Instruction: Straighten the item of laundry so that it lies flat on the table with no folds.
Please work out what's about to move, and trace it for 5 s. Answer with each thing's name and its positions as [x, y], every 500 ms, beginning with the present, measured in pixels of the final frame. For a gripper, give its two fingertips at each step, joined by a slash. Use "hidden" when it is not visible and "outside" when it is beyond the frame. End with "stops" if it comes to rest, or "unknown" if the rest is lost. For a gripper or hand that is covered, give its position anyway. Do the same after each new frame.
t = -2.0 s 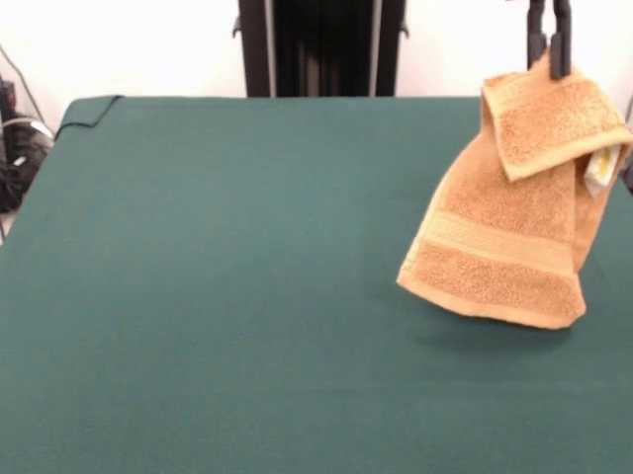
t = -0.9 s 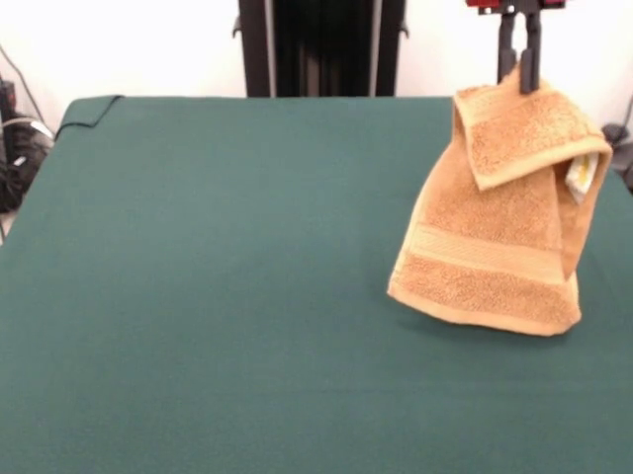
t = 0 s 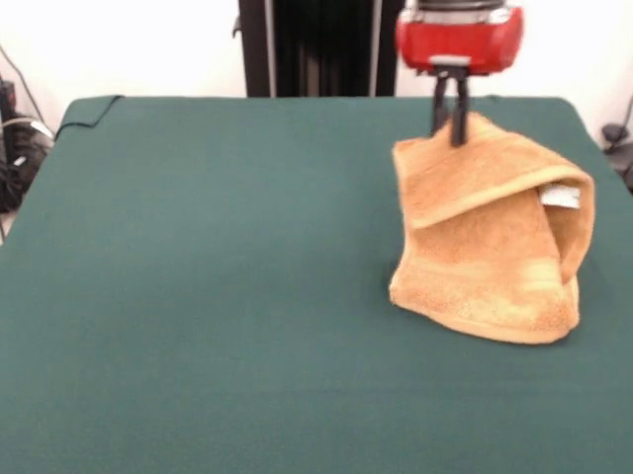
orange towel: [492, 234] [455, 232] [444, 231] [443, 230] [429, 228] [390, 229] [374, 232] [373, 258] stops
gripper: [423, 154]/[423, 154] [355, 171]/[355, 171] [350, 172]/[350, 172] [353, 169]/[353, 169] [336, 162]/[336, 162] [297, 153]/[297, 153] [293, 155]/[283, 152] [308, 161]/[273, 152] [325, 160]/[287, 153] [399, 116]/[355, 109] [587, 49]/[534, 44]

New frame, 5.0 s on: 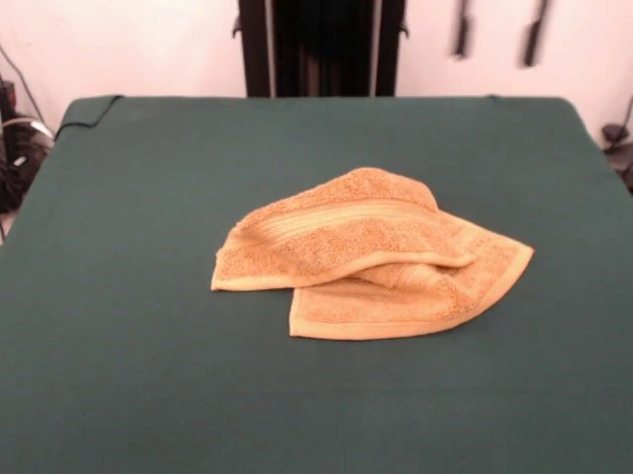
gripper: [543, 60]/[492, 54] outside outside outside outside outside outside outside outside outside [504, 5]/outside

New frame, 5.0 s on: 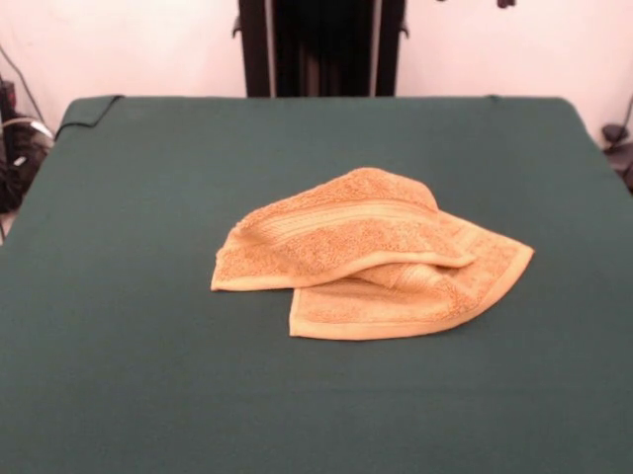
gripper: [503, 5]/[453, 0] [500, 11]/[452, 7] [497, 58]/[450, 54] [488, 89]/[445, 85] [482, 113]/[441, 109] [494, 124]/[454, 121] [525, 137]/[484, 135] [536, 169]/[492, 164] [533, 195]/[486, 187] [462, 208]/[415, 198] [420, 210]/[373, 202]

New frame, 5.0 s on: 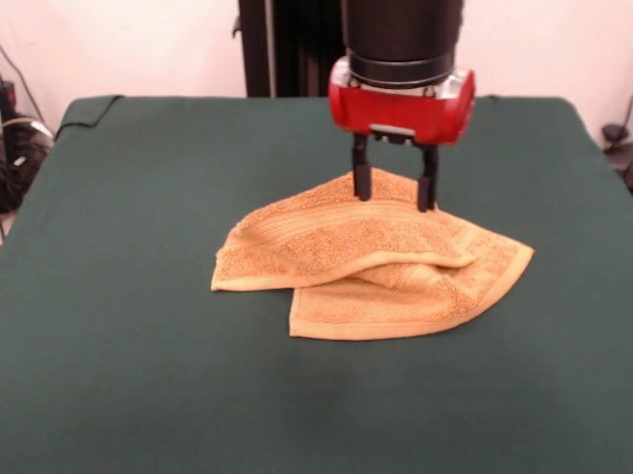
gripper: [421, 210]/[375, 201] [424, 210]/[376, 203] [440, 214]/[393, 207] [444, 231]/[397, 225] [435, 234]/[389, 227] [392, 239]/[348, 230] [359, 228]/[321, 211] [372, 222]/[344, 200] [400, 245]/[376, 224] [395, 261]/[376, 238] [401, 253]/[385, 229]

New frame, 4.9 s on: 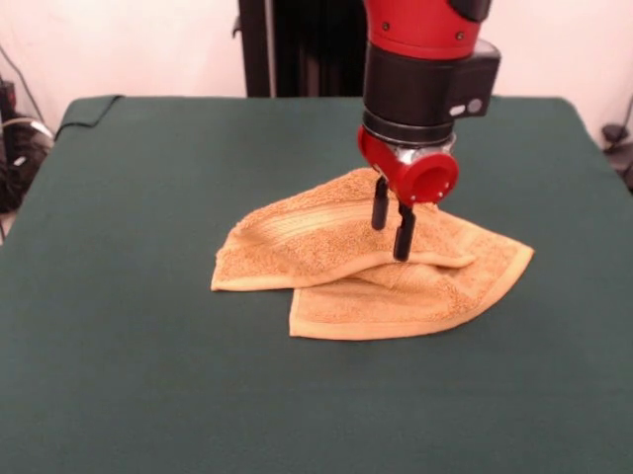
gripper: [400, 255]/[383, 231] [388, 247]/[374, 223] [375, 242]/[363, 218] [371, 248]/[359, 224] [368, 256]/[357, 233] [366, 260]/[355, 237] [360, 251]/[360, 251] [360, 251]/[360, 251] [362, 227]/[362, 227] [353, 177]/[353, 177] [326, 162]/[326, 162]

